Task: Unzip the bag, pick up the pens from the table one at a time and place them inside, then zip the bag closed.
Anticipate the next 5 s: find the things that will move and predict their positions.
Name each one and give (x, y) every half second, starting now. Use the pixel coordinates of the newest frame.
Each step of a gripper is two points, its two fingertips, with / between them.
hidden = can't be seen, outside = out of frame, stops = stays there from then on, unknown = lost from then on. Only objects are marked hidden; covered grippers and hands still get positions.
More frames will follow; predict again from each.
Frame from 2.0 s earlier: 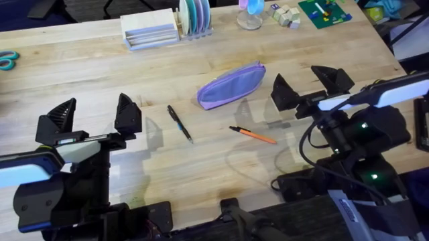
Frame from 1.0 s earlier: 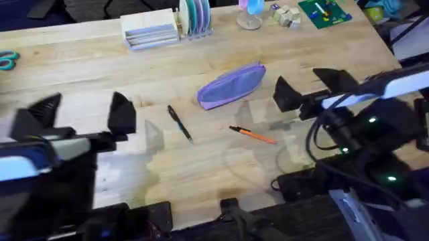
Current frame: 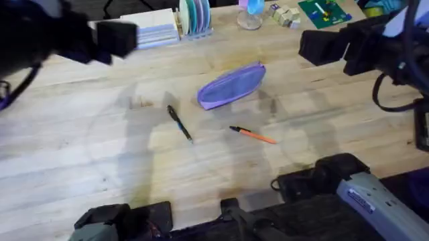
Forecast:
robot's left gripper: (74, 2)/(127, 21) (155, 23)/(184, 59) (194, 47)/(211, 80) (203, 67)/(216, 93) (212, 79)/(223, 103) (214, 82)/(221, 98) (217, 88)/(217, 89) stops
robot's right gripper: (307, 31)/(350, 22) (307, 33)/(349, 24) (307, 33)/(349, 25) (307, 33)/(349, 24) (307, 33)/(349, 24) (307, 33)/(349, 24) (298, 42)/(337, 35) (293, 47)/(321, 50) (281, 54)/(294, 62) (272, 61)/(282, 69) (255, 63)/(265, 68)

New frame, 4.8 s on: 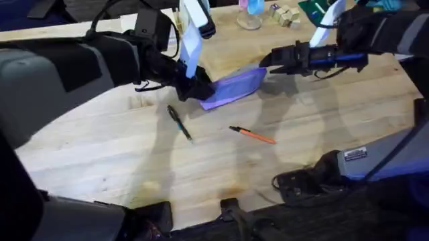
robot's right gripper: (261, 63)/(271, 69) (251, 61)/(260, 66) (252, 55)/(257, 66) (257, 51)/(265, 63) (257, 52)/(270, 59) (286, 54)/(311, 46) (280, 72)/(307, 60) (269, 80)/(294, 74) (262, 78)/(287, 77) (255, 74)/(277, 73) (260, 78)/(270, 77)

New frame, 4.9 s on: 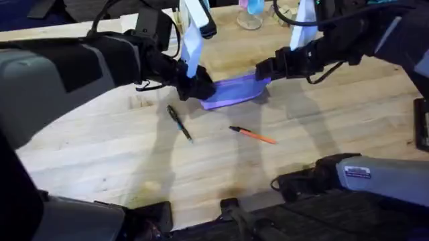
robot's right gripper: (258, 77)/(270, 76) (262, 76)/(271, 75) (263, 74)/(270, 74) (265, 74)/(266, 74) (270, 74)/(270, 74) (277, 75)/(286, 74) (265, 76)/(291, 70) (254, 76)/(279, 70) (255, 77)/(268, 74) (261, 76)/(265, 75) (265, 74)/(265, 74)

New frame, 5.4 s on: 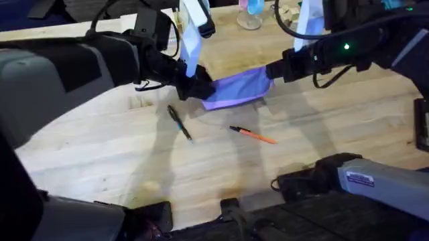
robot's left gripper: (217, 87)/(217, 87) (218, 89)/(218, 89) (218, 89)/(218, 89) (217, 89)/(217, 89) (216, 89)/(216, 89) (216, 89)/(216, 89) (215, 85)/(218, 92) (210, 76)/(221, 100) (181, 46)/(199, 75) (176, 44)/(194, 73) (176, 44)/(194, 73)
robot's right gripper: (269, 72)/(269, 72) (276, 68)/(276, 68) (272, 66)/(272, 66) (240, 70)/(240, 70) (207, 85)/(207, 85) (207, 89)/(227, 75) (233, 80)/(259, 65) (238, 77)/(263, 58) (245, 73)/(258, 34) (250, 74)/(252, 30) (252, 59)/(252, 59)

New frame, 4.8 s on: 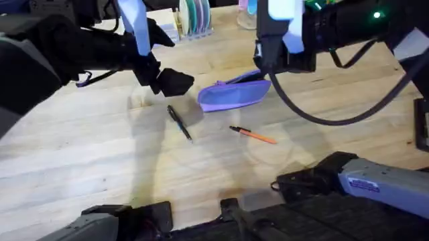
robot's left gripper: (176, 44)/(194, 73) (176, 44)/(194, 73) (176, 44)/(194, 73) (176, 44)/(194, 73) (176, 44)/(194, 73) (175, 43)/(194, 73) (152, 40)/(179, 73) (104, 51)/(147, 45) (107, 65)/(145, 48) (140, 97)/(173, 79) (160, 119)/(187, 102)
robot's right gripper: (253, 58)/(253, 57) (243, 72)/(243, 71) (238, 81)/(238, 81) (234, 87)/(234, 87) (236, 101)/(231, 73) (235, 99)/(231, 71) (243, 90)/(244, 54) (244, 81)/(255, 45) (243, 81)/(256, 46) (253, 75)/(269, 33) (255, 73)/(272, 31)

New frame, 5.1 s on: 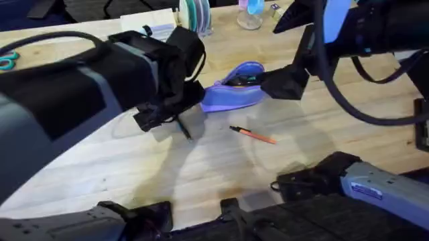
black pen: (180, 124) (180, 124) (180, 123) (183, 94) hidden hidden hidden (245, 82) hidden (245, 82) (244, 81)
robot's left gripper: (161, 121)/(188, 104) (167, 126)/(188, 111) (178, 119)/(178, 119) (181, 98)/(181, 98) (211, 14)/(212, 14) (259, 26)/(259, 26) (272, 62)/(272, 62) (243, 81)/(243, 81) (232, 72)/(254, 90) (224, 48)/(252, 67) (168, 22)/(206, 41)
robot's right gripper: (255, 73)/(273, 30) (256, 73)/(274, 30) (256, 73)/(274, 30) (262, 71)/(282, 24) (270, 80)/(291, 32) (271, 84)/(291, 37) (271, 84)/(291, 37) (271, 84)/(291, 37) (271, 84)/(291, 37) (274, 93)/(292, 47) (276, 119)/(286, 81)

